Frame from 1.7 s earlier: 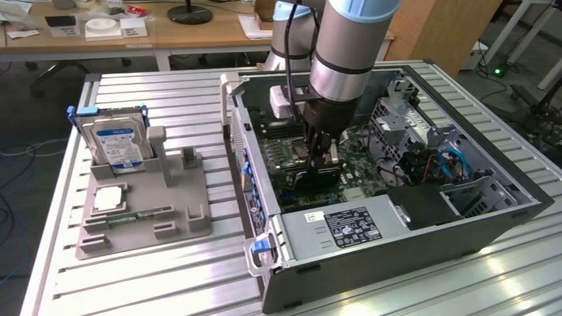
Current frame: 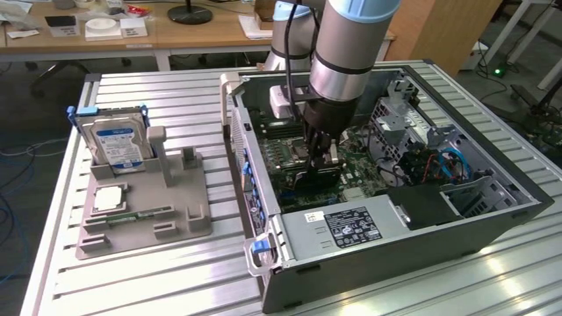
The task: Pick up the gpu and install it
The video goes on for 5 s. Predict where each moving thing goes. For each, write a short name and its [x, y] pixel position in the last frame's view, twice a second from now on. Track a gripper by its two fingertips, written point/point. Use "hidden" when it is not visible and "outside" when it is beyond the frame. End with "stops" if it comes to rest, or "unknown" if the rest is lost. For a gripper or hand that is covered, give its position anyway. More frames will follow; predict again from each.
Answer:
gripper: [310, 170]/[311, 170] [306, 170]/[306, 171] [302, 171]/[302, 171] [302, 165]/[302, 165] [299, 164]/[299, 164] [296, 164]/[296, 164] [287, 165]/[287, 165] [283, 165]/[283, 166] stops

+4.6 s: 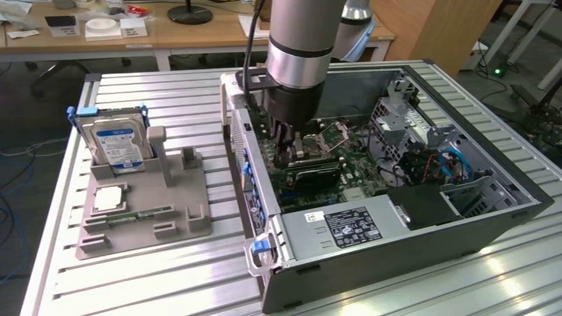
gripper: [280, 166]/[280, 166] [280, 166]/[280, 166] [276, 166]/[277, 167] [272, 166]/[272, 167] [271, 164]/[271, 164] [269, 164]/[269, 164] [268, 165]/[268, 165] [268, 166]/[268, 166] [268, 167]/[268, 168] [267, 166]/[267, 167] [266, 163]/[266, 163]

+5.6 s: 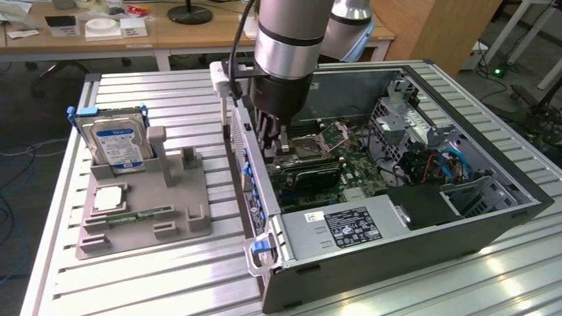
gripper: [265, 162]/[265, 162] [264, 162]/[265, 163] [266, 163]/[267, 163] [270, 162]/[270, 163] [272, 162]/[272, 163] [275, 162]/[275, 162] [280, 162]/[280, 162] [283, 164]/[283, 165] [288, 166]/[288, 166] stops

